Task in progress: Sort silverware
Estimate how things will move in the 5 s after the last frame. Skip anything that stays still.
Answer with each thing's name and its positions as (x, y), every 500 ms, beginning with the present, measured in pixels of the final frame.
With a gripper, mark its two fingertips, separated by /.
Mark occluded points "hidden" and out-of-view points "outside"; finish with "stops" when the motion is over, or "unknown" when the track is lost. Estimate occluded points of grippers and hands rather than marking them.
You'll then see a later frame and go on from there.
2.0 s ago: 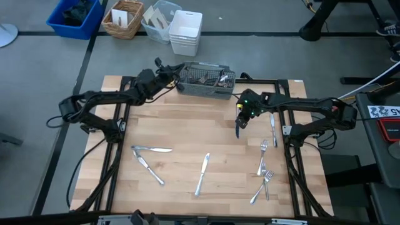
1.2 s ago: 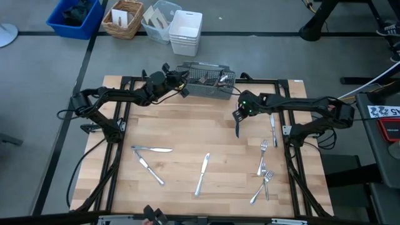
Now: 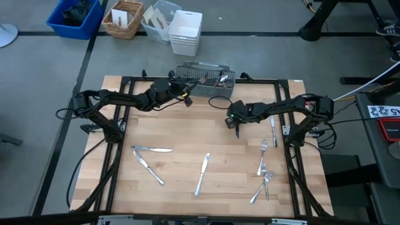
silver table knife: (238, 121) (236, 122) (234, 123) (226, 131) (221, 131) (215, 132) (212, 132) stops
robot's left gripper: (194, 79)/(197, 84) (195, 90)/(198, 95) (199, 102)/(201, 107) (200, 103)/(201, 109) (199, 116)/(200, 121) (201, 123)/(200, 129) (202, 123)/(201, 129) (202, 120)/(200, 126) (201, 120)/(199, 125) (200, 122)/(199, 124) (199, 123)/(199, 124)
robot's right gripper: (236, 118)/(239, 117) (235, 120)/(237, 120) (232, 124)/(233, 123) (222, 129)/(223, 128) (217, 129)/(218, 128) (212, 131)/(212, 130) (207, 130)/(207, 129) stops

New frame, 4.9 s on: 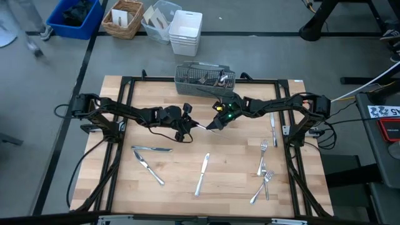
silver table knife: (212, 131) (211, 128) (210, 124) (208, 116) (201, 95) (198, 88) (200, 90) (200, 92) (197, 90) (195, 83) (193, 76)
robot's left gripper: (199, 123)/(199, 124) (199, 123)/(199, 124) (198, 126)/(198, 126) (200, 119)/(200, 120) (190, 101)/(190, 101) (189, 99)/(189, 99) (190, 101)/(190, 102) (190, 102)/(190, 103) (189, 100)/(190, 103) (185, 92)/(188, 98) (179, 94)/(183, 99)
robot's right gripper: (206, 129)/(207, 129) (206, 129)/(207, 128) (204, 117)/(203, 115) (212, 95)/(210, 92) (219, 81)/(218, 77) (207, 88)/(206, 83) (202, 89)/(202, 84) (203, 93)/(202, 90) (202, 89)/(202, 89) (201, 80)/(201, 80) (201, 68)/(201, 68)

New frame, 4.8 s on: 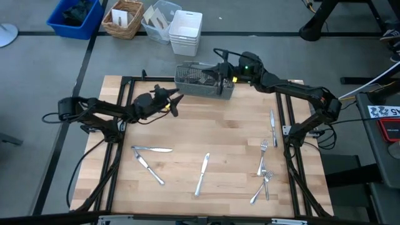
robot's left gripper: (180, 90)/(184, 95) (179, 99)/(183, 103) (179, 100)/(183, 105) (179, 100)/(183, 105) (180, 101)/(184, 106) (183, 116)/(184, 122) (177, 136)/(175, 143) (159, 149)/(158, 155) (149, 145)/(149, 151) (149, 144)/(149, 151) (150, 148)/(150, 149)
robot's right gripper: (202, 71)/(202, 71) (195, 71)/(195, 71) (190, 77)/(190, 77) (189, 81)/(189, 80) (189, 79)/(191, 74) (200, 76)/(201, 71) (205, 100)/(205, 94) (204, 136)/(202, 130) (197, 153)/(195, 147) (192, 157)/(191, 151) (192, 159)/(190, 153)

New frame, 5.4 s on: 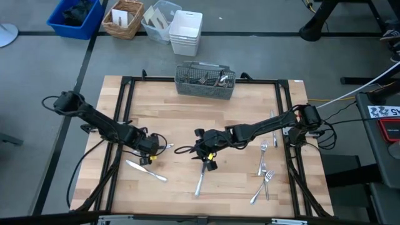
silver table knife: (154, 149) (162, 150) (170, 152) (170, 152) (171, 153) (171, 153) (171, 153) (171, 153) (172, 154) (178, 147) (177, 125)
robot's left gripper: (152, 148)/(152, 149) (166, 152)/(166, 153) (171, 152)/(171, 154) (171, 152)/(171, 154) (173, 153)/(173, 154) (173, 153)/(173, 154) (173, 153)/(173, 154) (174, 153)/(174, 154) (174, 153)/(174, 154) (169, 151)/(169, 152) (159, 141)/(159, 143)
robot's right gripper: (192, 159)/(190, 153) (192, 156)/(190, 150) (192, 153)/(190, 148) (192, 152)/(189, 147) (191, 147)/(189, 143) (190, 150)/(187, 147) (190, 150)/(187, 147) (188, 150)/(186, 148) (187, 149)/(187, 149) (187, 146)/(187, 146) (187, 122)/(186, 122)

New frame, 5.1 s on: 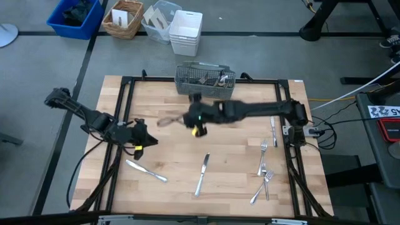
silver table knife: (176, 119) (189, 73) (188, 75) (188, 76) (188, 77) hidden hidden (186, 78) stops
robot's left gripper: (158, 141)/(158, 142) (158, 139)/(158, 141) (158, 138)/(158, 139) (158, 137)/(158, 138) (158, 137)/(158, 138) (158, 137)/(158, 139) (156, 155)/(155, 156) (150, 167)/(148, 171) (148, 172)/(146, 176) (151, 174)/(148, 178) (152, 171)/(150, 176)
robot's right gripper: (187, 113)/(186, 113) (194, 72)/(194, 72) (195, 72)/(195, 72) (189, 76)/(189, 75) (184, 72)/(184, 71) (185, 72)/(185, 68) (179, 87)/(180, 82) (178, 135)/(177, 131) (183, 169)/(181, 164) stops

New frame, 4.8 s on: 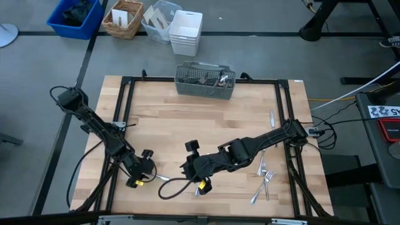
silver table knife: (149, 173) (149, 172) (149, 172) (152, 170) (157, 166) (162, 162) (163, 161) (163, 161) (165, 161) (168, 160) (170, 159)
robot's left gripper: (152, 173)/(150, 178) (151, 172)/(149, 177) (152, 170)/(150, 174) (153, 172)/(153, 173) (161, 164)/(160, 166) (164, 160)/(164, 160) (163, 159)/(163, 163) (165, 160)/(165, 162) (167, 160)/(167, 162) stops
robot's right gripper: (182, 172)/(181, 167) (183, 172)/(182, 167) (183, 172)/(181, 167) (194, 155)/(193, 150) (204, 135)/(204, 131) (207, 141)/(206, 137) (202, 147)/(202, 143) (198, 148)/(197, 144) (192, 150)/(192, 146) (189, 157)/(188, 149) (189, 160)/(188, 153)

